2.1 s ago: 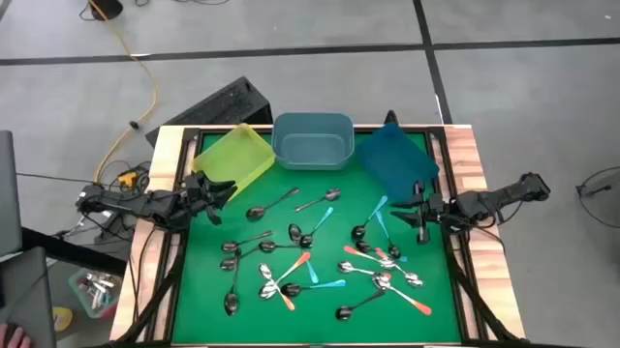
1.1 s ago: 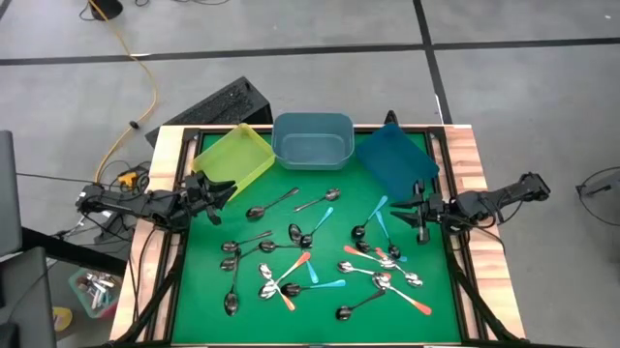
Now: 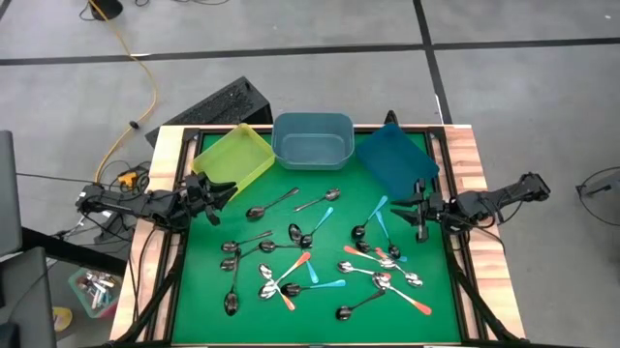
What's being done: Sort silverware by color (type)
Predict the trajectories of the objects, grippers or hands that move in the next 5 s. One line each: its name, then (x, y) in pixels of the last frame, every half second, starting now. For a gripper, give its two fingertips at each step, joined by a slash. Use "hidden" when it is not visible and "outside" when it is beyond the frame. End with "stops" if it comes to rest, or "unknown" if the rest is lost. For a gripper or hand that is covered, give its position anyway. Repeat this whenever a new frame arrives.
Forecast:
robot's left gripper: (236, 185)/(237, 189) (236, 185)/(237, 188) (230, 176)/(229, 178) (215, 161)/(213, 161) (206, 156)/(202, 156) (207, 153)/(204, 155) (230, 158)/(229, 165) stops
robot's right gripper: (390, 208)/(390, 200) (391, 200)/(392, 193) (398, 192)/(396, 189) (407, 182)/(404, 179) (426, 163)/(423, 157) (395, 175)/(396, 163) (377, 181)/(382, 166) (374, 203)/(380, 189) (384, 223)/(394, 214) (386, 246)/(397, 237) (384, 243)/(394, 235)

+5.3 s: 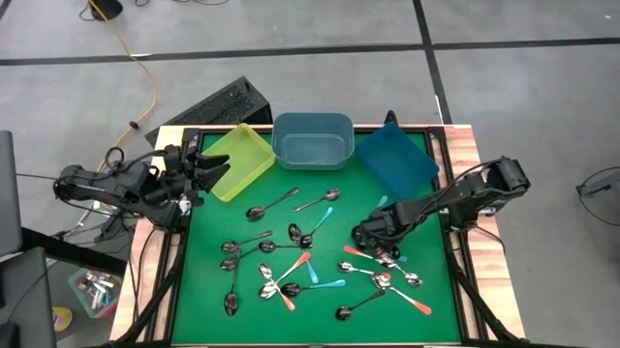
black spoon with blue handle: (387, 237) (387, 236) (387, 235) (384, 234) (375, 229) (366, 216) (366, 189) (382, 165) (393, 163) (395, 166) (394, 168)
robot's right gripper: (385, 244)/(394, 236) (390, 239)/(392, 238) (389, 238)/(389, 238) (383, 239)/(384, 239) (371, 236)/(372, 236) (362, 222)/(362, 222) (365, 196)/(365, 195) (384, 166)/(385, 166) (400, 160)/(401, 159) (402, 164)/(402, 163) (402, 164)/(405, 163)

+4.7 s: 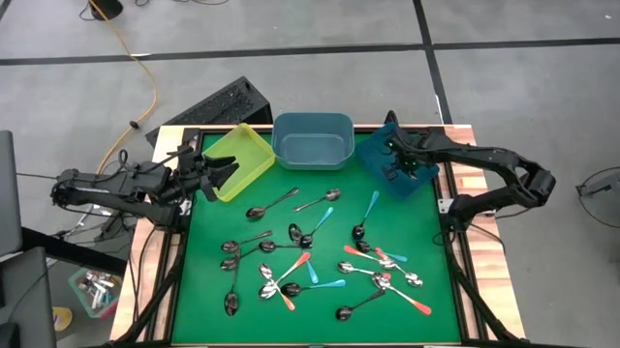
robot's left gripper: (235, 158)/(239, 164) (235, 158)/(239, 164) (236, 160)/(239, 165) (236, 161)/(239, 166) (236, 161)/(239, 166) (236, 161)/(239, 166) (236, 161)/(239, 166) (241, 164)/(245, 169) (245, 168)/(249, 172) stops
robot's right gripper: (403, 164)/(403, 164) (402, 165)/(405, 163) (389, 159)/(392, 157) (363, 166)/(365, 163) (367, 224)/(370, 214) (375, 254)/(379, 243) (374, 267)/(376, 255) (379, 276)/(378, 264) (380, 277)/(379, 264) (376, 279)/(375, 267) (375, 279)/(373, 267)

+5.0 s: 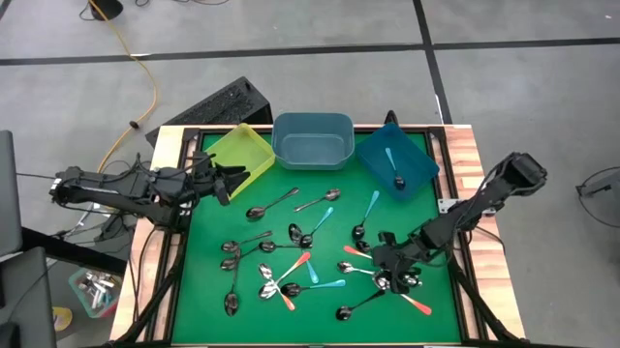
silver spoon with orange handle: (400, 294) (400, 294) (400, 297) (382, 270) (338, 224) (303, 188) (299, 178) (254, 150) (240, 148) (234, 154) hidden
robot's left gripper: (245, 168)/(249, 172) (245, 168)/(249, 172) (245, 168)/(249, 172) (245, 167)/(249, 172) (245, 167)/(249, 172) (253, 163)/(257, 169) (265, 165)/(268, 171) (223, 147)/(220, 152) (198, 139)/(193, 145) stops
robot's right gripper: (375, 279)/(373, 267) (375, 284)/(373, 275) (373, 276)/(373, 275) (357, 253)/(357, 253) (312, 192)/(312, 192) (304, 150)/(304, 150) (302, 140)/(302, 139) (253, 113)/(253, 113) (239, 115)/(239, 115) (234, 124)/(234, 123) (230, 134)/(230, 133)

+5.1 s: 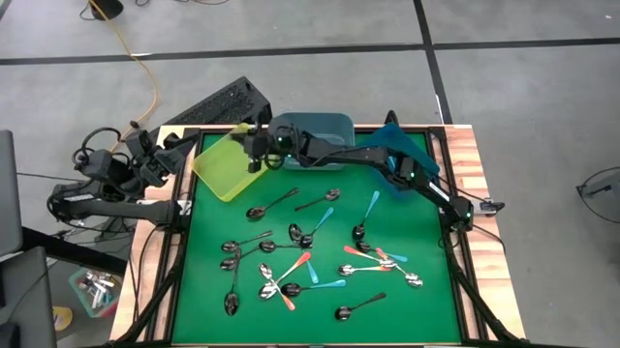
robot's left gripper: (200, 136)/(196, 142) (201, 136)/(198, 142) (201, 135)/(198, 140) (202, 135)/(200, 140) (201, 133)/(200, 138) (197, 129)/(197, 134) (196, 132)/(195, 138) (194, 143)/(192, 150) (201, 161)/(196, 166) (208, 155)/(207, 160) (214, 154)/(215, 159)
robot's right gripper: (231, 137)/(231, 137) (231, 157)/(231, 157) (233, 153)/(233, 153) (233, 157)/(233, 154) (234, 157)/(233, 151) (263, 116)/(266, 108) (344, 148)/(350, 141) (341, 216)/(345, 208) (301, 225)/(303, 216) (310, 209)/(312, 201) (320, 201)/(322, 193)

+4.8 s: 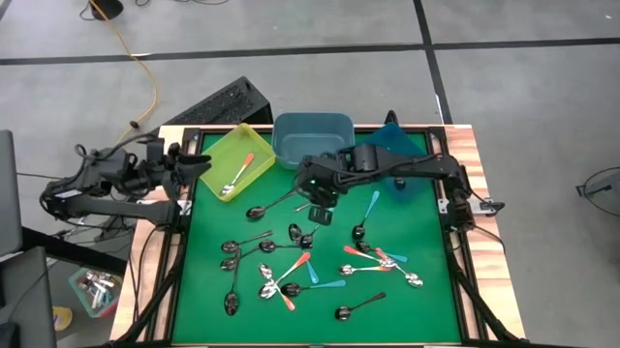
robot's left gripper: (213, 157)/(213, 163) (217, 156)/(220, 163) (225, 159)/(229, 165) (229, 162)/(232, 167) (230, 159)/(233, 162) (234, 158)/(239, 164) stops
robot's right gripper: (312, 200)/(313, 193) (317, 199)/(318, 191) (308, 182)/(307, 174) (313, 183)/(312, 176) (317, 196)/(315, 190) (320, 204)/(316, 196) (319, 207)/(314, 197) (321, 209)/(316, 200) (317, 202)/(314, 193) (314, 206)/(313, 198) (316, 202)/(315, 200)

